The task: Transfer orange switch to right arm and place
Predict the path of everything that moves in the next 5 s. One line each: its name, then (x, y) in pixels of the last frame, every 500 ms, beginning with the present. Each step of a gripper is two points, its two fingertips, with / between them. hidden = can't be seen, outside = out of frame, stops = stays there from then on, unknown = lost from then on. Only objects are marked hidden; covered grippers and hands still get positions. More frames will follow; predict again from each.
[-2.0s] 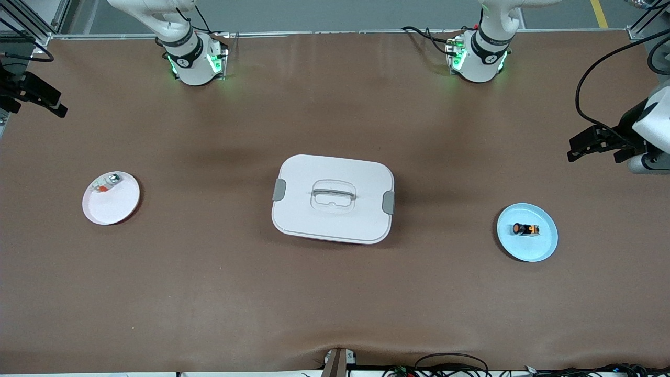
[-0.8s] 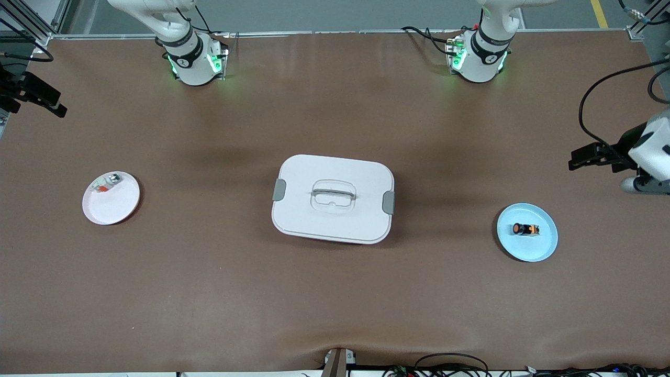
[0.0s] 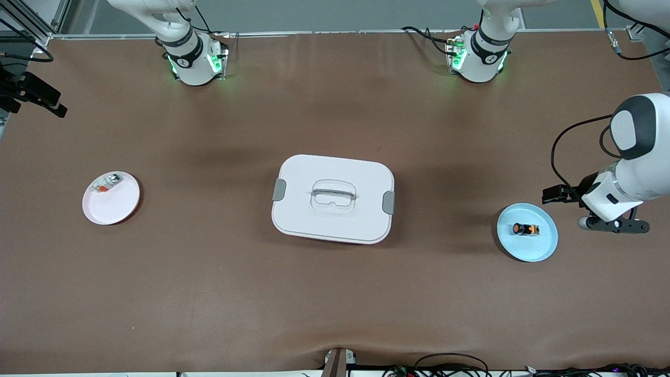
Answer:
robot's left gripper: (545, 201)/(579, 204) (537, 212)/(569, 216) (530, 224)/(560, 226) (525, 225)/(554, 228) (520, 225)/(549, 229) (519, 228)/(547, 231) (516, 230)/(543, 232) stops

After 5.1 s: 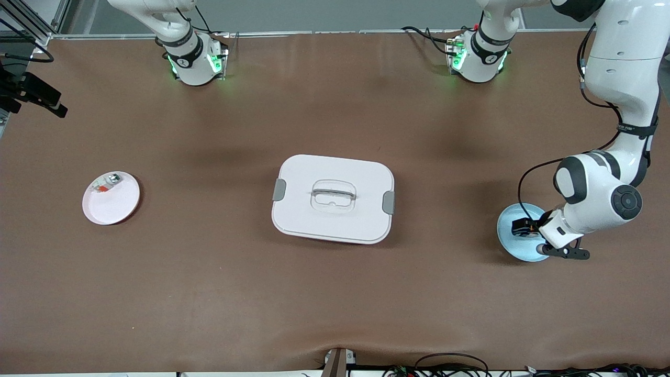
orange and black switch: (526, 229) (526, 229) (525, 229) (523, 229) (524, 230) (527, 231) (538, 228) (531, 213) (509, 200) (468, 189) (425, 176)
robot's left gripper: (515, 231)/(542, 234) (515, 231)/(542, 235) (512, 229)/(539, 233) (510, 226)/(537, 230) (511, 226)/(535, 230) (514, 228)/(534, 231) (526, 227)/(547, 229) (525, 206)/(548, 206) (501, 198)/(523, 195) (458, 187)/(479, 176) (417, 176)/(434, 159)
robot's right gripper: (23, 109)/(66, 113) (23, 109)/(66, 113) (24, 109)/(66, 114) (24, 109)/(67, 114) (23, 110)/(66, 114) (23, 110)/(66, 114) (23, 110)/(66, 114) (22, 110)/(65, 115) (27, 119)/(69, 123) (44, 145)/(83, 150) (64, 154)/(100, 158)

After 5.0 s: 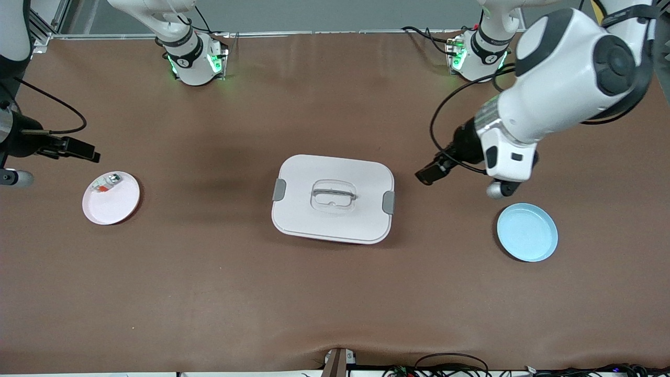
orange and black switch: (428, 176) (387, 175) (360, 174) (339, 178) (324, 184) (317, 184) (314, 183) (308, 179) stops
robot's left gripper: (420, 176)/(438, 159) (378, 181)/(388, 158) (352, 178)/(360, 154) (326, 185)/(332, 161) (316, 192)/(321, 168) (309, 191)/(314, 168) (307, 190)/(312, 167) (300, 184)/(306, 162) stops
robot's right gripper: (60, 154)/(98, 158) (115, 146)/(138, 142) (165, 144)/(182, 135) (231, 140)/(247, 124) (257, 149)/(272, 129) (281, 162)/(300, 143) (288, 186)/(308, 169) (303, 189)/(323, 172) (308, 189)/(325, 175) (312, 186)/(330, 171) (314, 183)/(325, 172)

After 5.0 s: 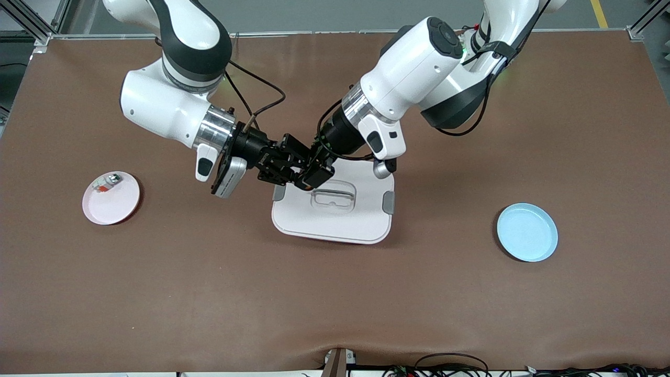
orange and black switch: (307, 179) (306, 179) (304, 178) (285, 178) (238, 177) (175, 170) (118, 169) (87, 170) (82, 174) (84, 181) (88, 188)
robot's left gripper: (299, 185)/(305, 162) (298, 185)/(303, 162) (296, 184)/(302, 162) (298, 189)/(306, 160) (329, 190)/(337, 161) (392, 180)/(405, 155) (476, 165)/(495, 143) (535, 151)/(561, 138) (555, 143)/(591, 135) stops
robot's right gripper: (314, 183)/(326, 172) (311, 176)/(320, 168) (310, 176)/(319, 167) (300, 179)/(309, 169) (248, 178)/(258, 167) (171, 171)/(181, 158) (111, 173)/(121, 159) (81, 177)/(90, 163) (76, 184)/(83, 170) (73, 189)/(79, 176) (80, 196)/(85, 184)

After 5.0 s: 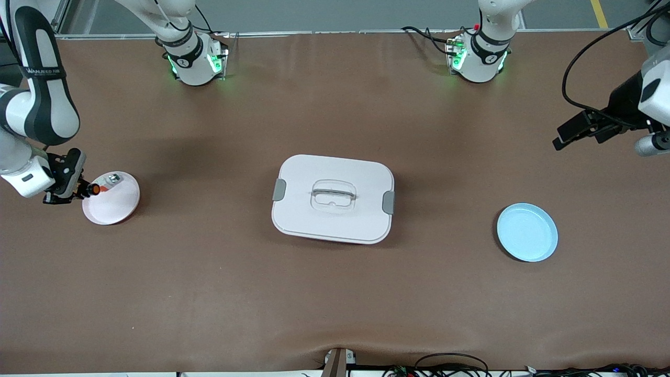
orange and black switch: (88, 188) (98, 195) (106, 199) (109, 201) stops
robot's right gripper: (80, 197)/(85, 184) (92, 202)/(96, 190) (100, 206)/(103, 194) (103, 209)/(107, 197) (106, 209)/(110, 198) (103, 214)/(110, 188) (94, 203)/(108, 178) (88, 199)/(108, 176) (65, 186)/(91, 165) (45, 181)/(75, 161) (25, 179)/(63, 165)

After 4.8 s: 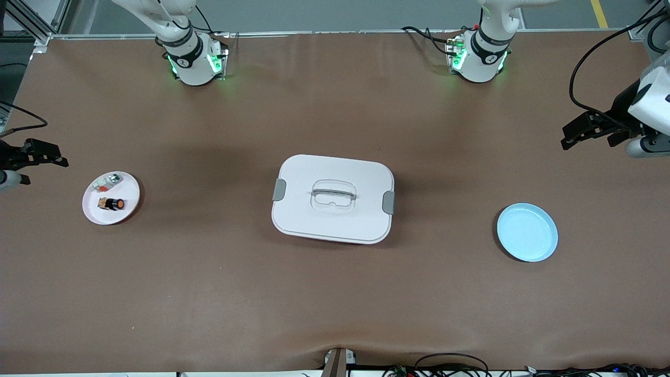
robot's right gripper: (32, 179)/(67, 163) (30, 176)/(70, 166) (31, 164)/(71, 163) (16, 138)/(58, 139) (12, 126)/(55, 126) (26, 128)/(69, 125) (27, 123)/(70, 120) (15, 114)/(59, 112) (17, 112)/(61, 110) (21, 106)/(64, 103) (26, 104)/(69, 101)

